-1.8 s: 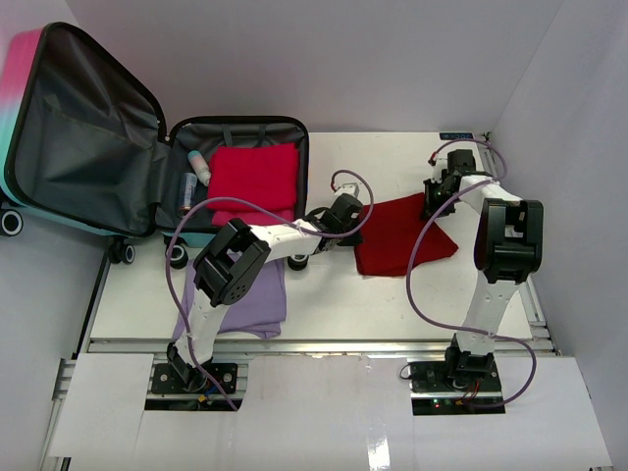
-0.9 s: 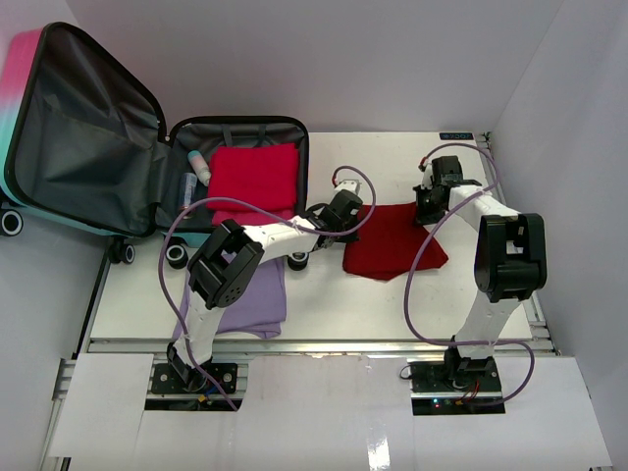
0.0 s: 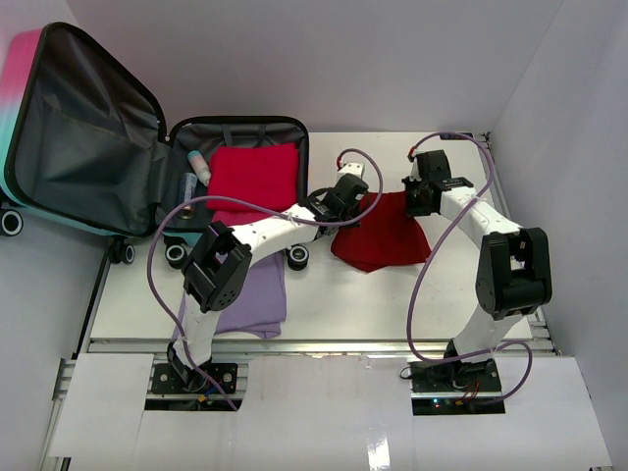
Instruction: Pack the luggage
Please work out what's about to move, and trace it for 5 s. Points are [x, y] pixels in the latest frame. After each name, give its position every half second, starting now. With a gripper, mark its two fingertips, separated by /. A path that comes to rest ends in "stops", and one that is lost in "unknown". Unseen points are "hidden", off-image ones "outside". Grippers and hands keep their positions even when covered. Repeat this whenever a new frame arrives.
dark red folded cloth: [382, 233] [371, 215] [330, 178] [278, 165] [257, 175] [251, 177] stops
robot's left gripper: [351, 215]/[351, 215] [346, 200]/[346, 200] [315, 149]/[315, 149] [241, 139]/[241, 139] [214, 162]/[215, 162] [215, 165]/[216, 164] [196, 137]/[216, 133] [213, 140]/[213, 140] [218, 154]/[218, 154] [206, 124]/[227, 116] [227, 187]/[248, 180]
robot's right gripper: [407, 213]/[407, 213] [392, 195]/[392, 195] [347, 139]/[348, 139] [300, 149]/[301, 149] [278, 166]/[279, 166] [280, 161]/[280, 161] [278, 152]/[291, 152] [284, 152]/[285, 152] [286, 164]/[289, 163] [295, 223]/[317, 215] [275, 295]/[299, 284]

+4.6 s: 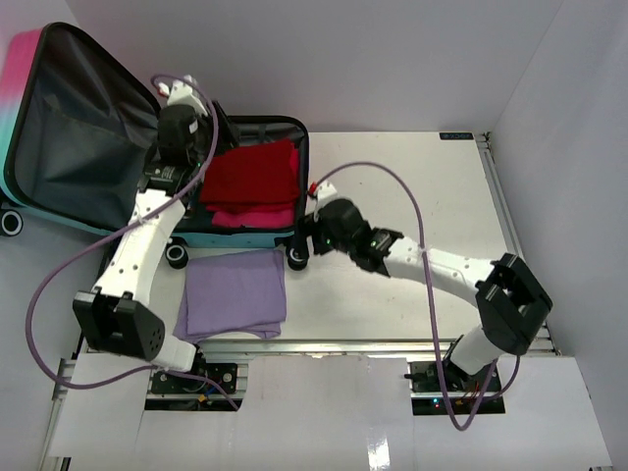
purple folded cloth: [234, 294] [234, 294] [234, 294] [234, 295] [237, 298] [290, 306] [336, 298] [351, 295] [354, 294] stops
robot's left gripper: [217, 136]/[238, 129] [225, 184]/[246, 178] [221, 183]/[243, 176] [220, 184]/[242, 178] [220, 184]/[242, 177] [229, 186]/[249, 181] [259, 225]/[277, 224] [278, 274]/[294, 273] [291, 302]/[310, 298] [296, 308]/[318, 303] [303, 304]/[320, 299]
robot's right gripper: [292, 244]/[315, 234] [273, 293]/[297, 283] [267, 293]/[290, 285] [261, 297]/[279, 292] [271, 295]/[272, 295] [331, 304]/[332, 304] [382, 290]/[383, 291] [389, 285]/[399, 289] [387, 283]/[408, 287] [383, 272]/[407, 272] [382, 276]/[406, 274]

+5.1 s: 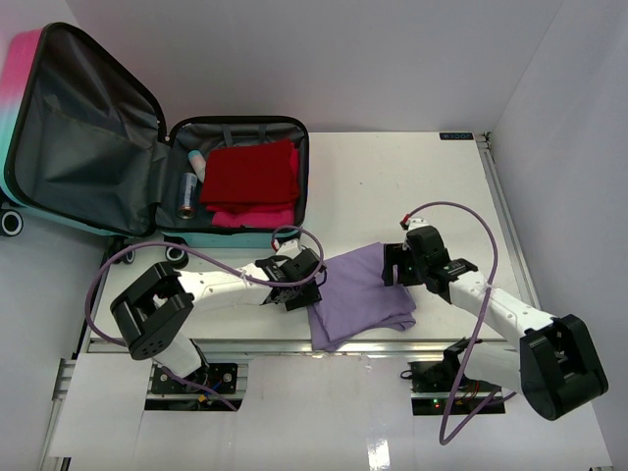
purple folded cloth: [357, 294] [357, 294] [356, 293] [357, 291] [361, 280] [355, 256] [318, 205] [274, 171] [261, 169] [256, 174] [253, 178]
robot's left gripper: [304, 304]/[318, 299] [310, 300]/[310, 300] [305, 299]/[311, 298] [310, 293]/[310, 293] [326, 265]/[326, 265] [332, 236]/[332, 236] [285, 170]/[285, 170] [251, 148]/[251, 148] [224, 146]/[224, 146] [218, 160]/[222, 159] [215, 131]/[224, 128]
robot's right gripper: [382, 276]/[407, 274] [374, 279]/[395, 276] [373, 277]/[391, 275] [382, 281]/[383, 281] [391, 274]/[392, 274] [383, 246]/[384, 246] [335, 181]/[336, 181] [293, 166]/[294, 166] [276, 158]/[277, 158] [281, 162]/[285, 162] [281, 164]/[294, 161]

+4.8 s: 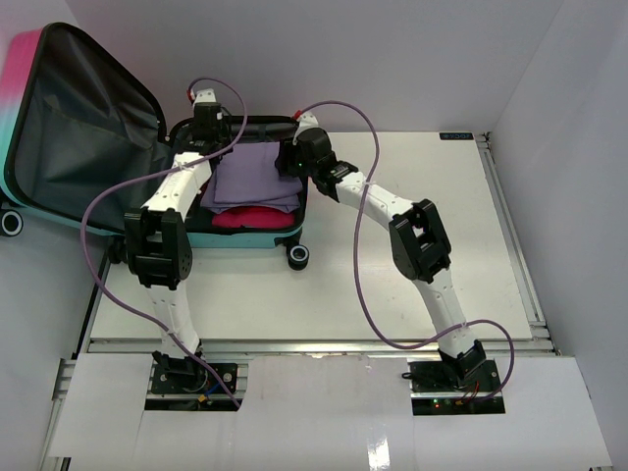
robot's left gripper: [210, 146]/[223, 143] [230, 132]/[231, 131] [231, 161]/[242, 157] [229, 153]/[244, 148] [223, 150]/[237, 146] [214, 155]/[226, 150] [228, 152]/[229, 152] [223, 153]/[223, 153] [216, 159]/[220, 156] [210, 134]/[213, 132] [223, 150]/[223, 150]
robot's right gripper: [276, 163]/[289, 161] [285, 152]/[295, 149] [287, 165]/[295, 163] [289, 158]/[301, 155] [288, 155]/[298, 152] [279, 157]/[291, 153] [289, 154]/[303, 149] [299, 151]/[315, 145] [302, 156]/[318, 150] [306, 158]/[310, 156] [288, 187]/[288, 187]

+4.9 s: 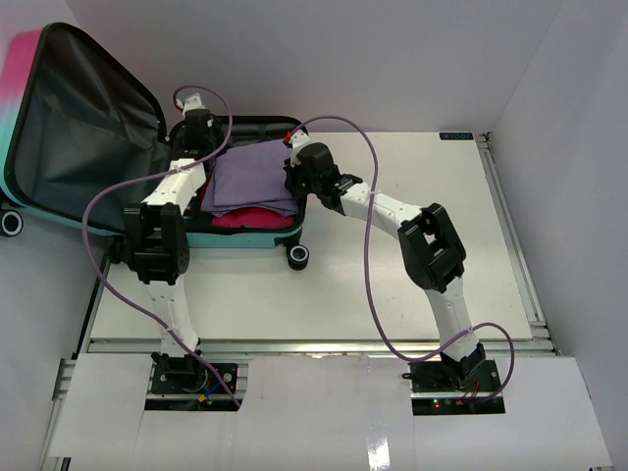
robot's left gripper: [221, 142]/[221, 142] [224, 156]/[224, 156] [269, 121]/[269, 121] [295, 163]/[295, 163] [264, 135]/[272, 133] [126, 192]/[140, 173] [67, 220]/[76, 198] [69, 214]/[81, 188] [60, 223]/[70, 194] [55, 227]/[65, 197] [59, 206]/[60, 204]
robot's right gripper: [286, 184]/[286, 184] [291, 187]/[291, 187] [326, 178]/[326, 178] [360, 203]/[361, 203] [356, 203]/[363, 201] [342, 211]/[356, 206] [330, 202]/[346, 195] [330, 202]/[346, 195] [328, 207]/[343, 200] [321, 202]/[335, 195] [302, 176]/[316, 171]

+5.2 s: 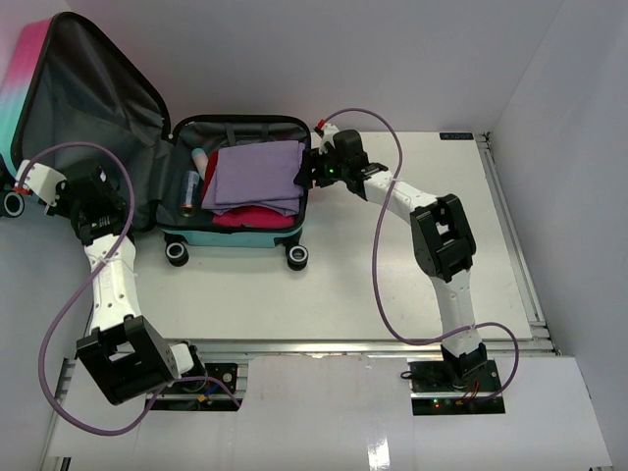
purple folded cloth: [256, 177] [260, 176] [265, 175] [260, 172] [249, 171] [240, 171] hidden hidden hidden hidden hidden
pink and teal suitcase: [149, 150] [165, 144] [178, 140] [183, 136] [191, 146] [199, 159] [199, 167] stops
robot's left gripper: [64, 199]/[65, 198] [95, 177]/[96, 175] [116, 161]/[118, 160] [128, 152]/[130, 151] [166, 157]/[184, 155] [231, 162]/[247, 165] [169, 96]/[185, 89] [96, 155]/[99, 151] [125, 161]/[125, 161] [202, 173]/[202, 173] [106, 157]/[106, 157]
robot's right gripper: [295, 181]/[309, 177] [294, 179]/[308, 176] [298, 178]/[313, 175] [294, 170]/[303, 171] [287, 167]/[294, 168] [261, 157]/[264, 156] [280, 150]/[284, 147] [313, 183]/[322, 182] [320, 202]/[330, 201] [343, 206]/[357, 205] [348, 212]/[361, 210]

